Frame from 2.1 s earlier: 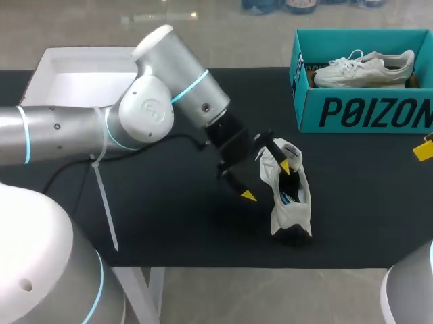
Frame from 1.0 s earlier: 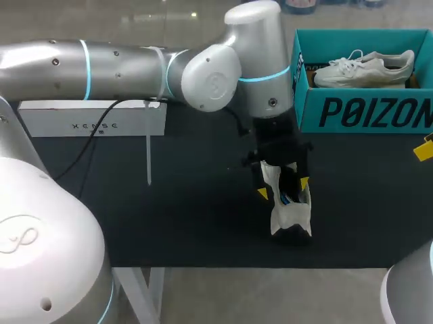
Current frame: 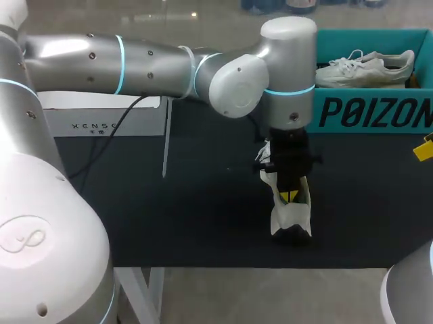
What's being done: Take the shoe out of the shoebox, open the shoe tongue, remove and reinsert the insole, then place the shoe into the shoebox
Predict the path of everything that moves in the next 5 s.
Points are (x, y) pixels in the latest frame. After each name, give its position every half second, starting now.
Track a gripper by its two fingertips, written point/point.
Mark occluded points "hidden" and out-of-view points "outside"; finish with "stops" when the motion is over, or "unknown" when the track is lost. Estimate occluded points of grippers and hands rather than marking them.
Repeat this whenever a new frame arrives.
robot's left gripper: (287, 201)/(287, 201) (285, 194)/(285, 194) (285, 199)/(285, 199) (288, 198)/(288, 198) (285, 201)/(285, 201) (287, 207)/(287, 207) (288, 208)/(288, 208) (292, 214)/(292, 214) (289, 202)/(289, 202) (294, 210)/(294, 210) (290, 191)/(290, 191)

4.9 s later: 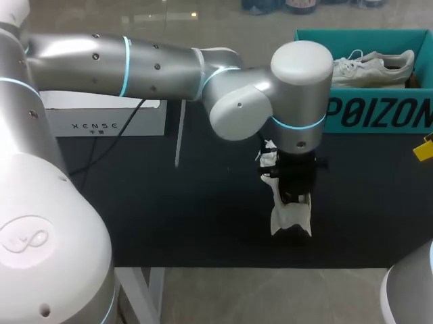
robot's left gripper: (291, 195)/(291, 195) (291, 184)/(291, 184) (301, 186)/(281, 188) (306, 183)/(273, 188) (308, 160)/(273, 166) (292, 139)/(264, 145) (283, 157)/(281, 158) (279, 168)/(279, 168) (281, 176)/(270, 184) (294, 170)/(267, 190) (291, 172)/(271, 196)

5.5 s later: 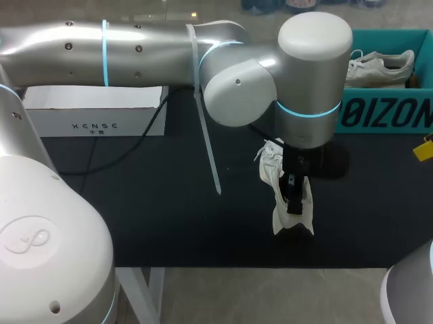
white sneaker with black trim: (288, 191) (288, 191) (288, 191) (288, 191) (288, 191) (288, 191) (288, 189) (278, 181) (252, 167) (231, 156) (227, 153)
black insole: (289, 192) (289, 192) (289, 192) (289, 192) (289, 192) (289, 191) (289, 190) (279, 183) (252, 170) (231, 160) (227, 157)
robot's left gripper: (298, 184)/(295, 215) (296, 194)/(296, 223) (301, 202)/(303, 230) (297, 204)/(300, 232) (296, 208)/(298, 229) (298, 215)/(299, 223) (298, 220)/(298, 222) (280, 205)/(279, 207) (232, 186)/(230, 188) (210, 176)/(208, 178) (209, 176)/(207, 178)

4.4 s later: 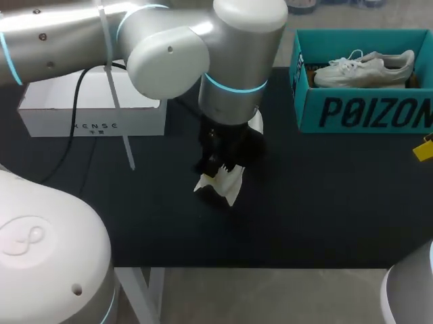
white sneaker with black trim: (231, 156) (230, 155) (216, 146) (189, 135) (168, 125) (169, 123) (161, 117) (116, 104) (85, 91) (69, 83) (68, 80)
black insole: (231, 160) (230, 159) (216, 150) (189, 140) (167, 131) (167, 130) (159, 124) (113, 110) (81, 97) (65, 88) (65, 84)
robot's left gripper: (211, 176)/(210, 179) (209, 176)/(207, 178) (192, 164)/(190, 166) (150, 143)/(147, 145) (116, 137)/(113, 138) (115, 137)/(112, 139) (106, 134)/(103, 135) (55, 107)/(52, 108) (19, 79)/(16, 79) (7, 62)/(4, 62) (9, 60)/(6, 59)

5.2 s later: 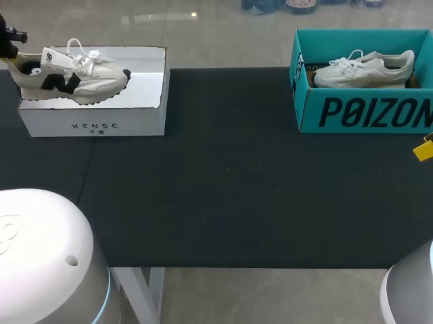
white sneaker with black trim: (70, 78) (77, 78) (85, 85) (89, 91) (93, 99) (95, 103) stops
black insole: (67, 83) (75, 83) (82, 91) (87, 97) (90, 105) (92, 110) stops
robot's left gripper: (14, 62)/(11, 62) (24, 66)/(22, 66) (33, 76)/(30, 76) (37, 85)/(35, 85) (42, 93)/(40, 93) (44, 98)/(42, 98) (51, 94)/(33, 93) (67, 80)/(37, 80) (82, 88)/(49, 86) stops
robot's right gripper: (417, 157)/(427, 146) (417, 157)/(427, 146) (417, 157)/(427, 146) (417, 157)/(427, 146) (417, 157)/(427, 146) (417, 157)/(427, 146) (417, 157)/(427, 146) (417, 157)/(427, 146) (417, 157)/(427, 146) (417, 157)/(427, 146) (406, 151)/(423, 140)

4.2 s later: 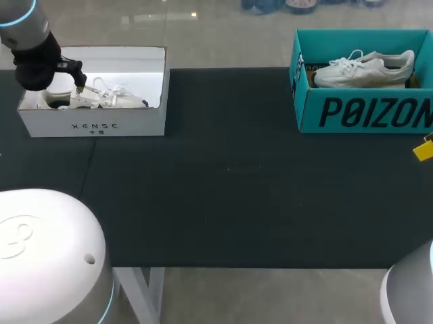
robot's right gripper: (417, 157)/(427, 146) (417, 157)/(427, 146) (388, 142)/(412, 133) (368, 110)/(401, 102) (361, 87)/(393, 80) (360, 86)/(391, 78) (372, 75)/(406, 71) (380, 66)/(412, 62) (381, 59)/(413, 54) (381, 59)/(413, 54) (393, 54)/(425, 50)

